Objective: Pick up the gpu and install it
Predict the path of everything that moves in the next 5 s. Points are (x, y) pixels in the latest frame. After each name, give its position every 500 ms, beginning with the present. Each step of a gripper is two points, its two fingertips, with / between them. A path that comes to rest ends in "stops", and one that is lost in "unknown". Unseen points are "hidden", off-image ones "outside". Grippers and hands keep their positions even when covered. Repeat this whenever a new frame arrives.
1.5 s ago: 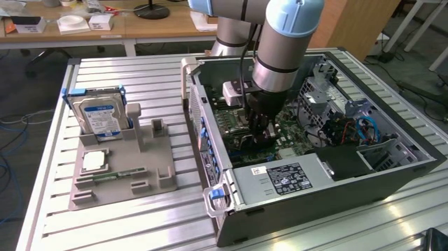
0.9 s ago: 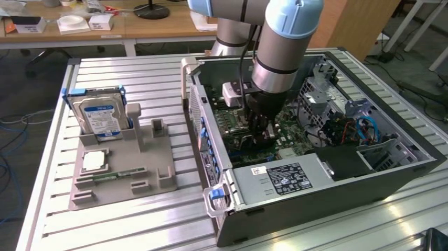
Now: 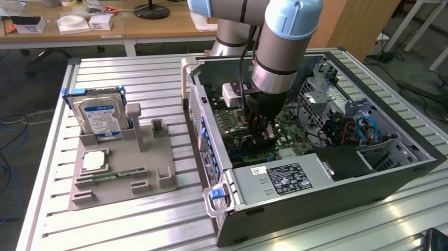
gripper: (250, 142)/(253, 147) (250, 142)/(253, 147) (251, 142)/(253, 147) (250, 142)/(253, 147) (250, 142)/(253, 147) (250, 141)/(253, 147) (250, 139)/(254, 147) (251, 137)/(254, 145) (252, 133)/(256, 141) (253, 130)/(257, 138) (254, 132)/(256, 136)

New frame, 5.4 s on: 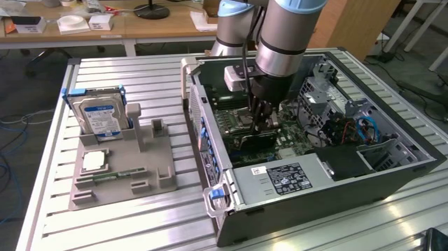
gripper: (255, 134)/(255, 134) (255, 134)/(255, 134) (255, 134)/(255, 134) (254, 134)/(254, 134) (250, 134)/(250, 134) (247, 133)/(247, 133) (245, 131)/(246, 131) (239, 131)/(239, 131) (233, 131)/(233, 131) (230, 128)/(230, 128) (226, 126)/(226, 126)

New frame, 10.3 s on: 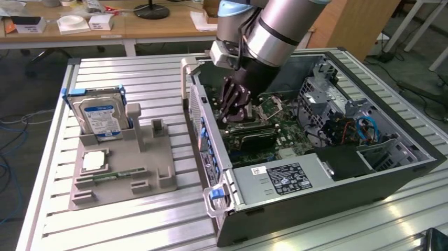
gripper: (220, 128)/(220, 128) (220, 129)/(220, 129) (220, 130)/(220, 130) (219, 132)/(219, 132) (221, 133)/(221, 133) (224, 134)/(224, 134) (225, 139)/(225, 139) (221, 141)/(221, 141) stops

